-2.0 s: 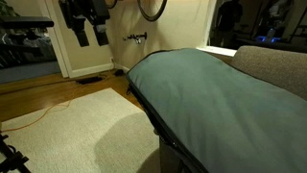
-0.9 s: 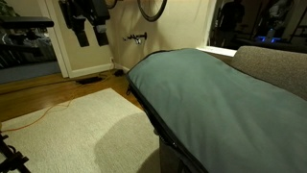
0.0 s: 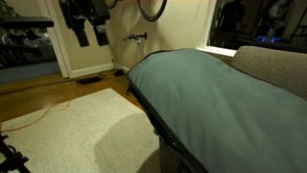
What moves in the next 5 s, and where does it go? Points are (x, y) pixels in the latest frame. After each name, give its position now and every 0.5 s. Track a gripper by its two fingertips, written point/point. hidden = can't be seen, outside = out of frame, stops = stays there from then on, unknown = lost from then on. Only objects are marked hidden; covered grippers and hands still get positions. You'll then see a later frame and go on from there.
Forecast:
gripper: (104, 44)/(86, 45) (104, 44)/(86, 45) (104, 44)/(87, 46) (106, 48)/(89, 49) (110, 50)/(92, 51) (113, 55)/(95, 55) (112, 59)/(96, 57) (111, 65)/(99, 61) (113, 69)/(102, 64) (115, 70)/(105, 64) (115, 71)/(104, 65)

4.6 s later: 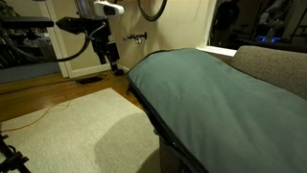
gripper: (115, 70)/(105, 64) (114, 74)/(104, 68) (111, 87)/(102, 79) (111, 88)/(103, 78) (113, 90)/(104, 80) (114, 94)/(104, 85) (113, 92)/(103, 83) (113, 91)/(103, 82) (114, 92)/(105, 83) (116, 93)/(107, 84) (120, 93)/(111, 84)

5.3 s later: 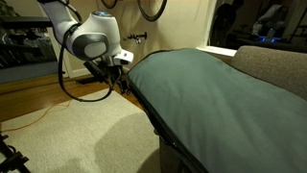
gripper: (123, 93)/(114, 84) (127, 95)/(118, 86) (129, 97)/(121, 88) (131, 97)/(123, 88) (132, 98)/(125, 91) (130, 97)/(128, 94) (129, 95)/(128, 95) (127, 95)/(127, 94) (127, 92)/(126, 92) stops

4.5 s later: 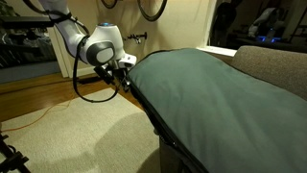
black zipper pull loop: (127, 89) (126, 88) (125, 87) (124, 86) (124, 86) (123, 85) (123, 84) (122, 83) (121, 81) (120, 80) (120, 79)
gripper: (126, 91)/(126, 91) (126, 90)/(125, 90) (125, 89)/(124, 89) (124, 88)/(123, 87) (124, 88)/(123, 87) (123, 87)/(122, 86) (123, 87)/(122, 86) (123, 86)/(122, 86) (121, 84)/(120, 83) (121, 81)/(120, 81) (120, 80)/(120, 80)

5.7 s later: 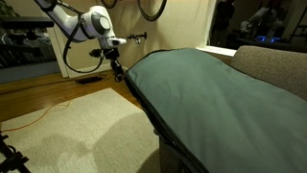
gripper: (120, 80)/(120, 79) (120, 79)/(120, 79) (120, 78)/(120, 78) (120, 78)/(120, 77) (120, 77)/(120, 77) (121, 77)/(120, 77) (121, 76)/(121, 76) (118, 74)/(117, 74) (115, 71)/(114, 71) stops

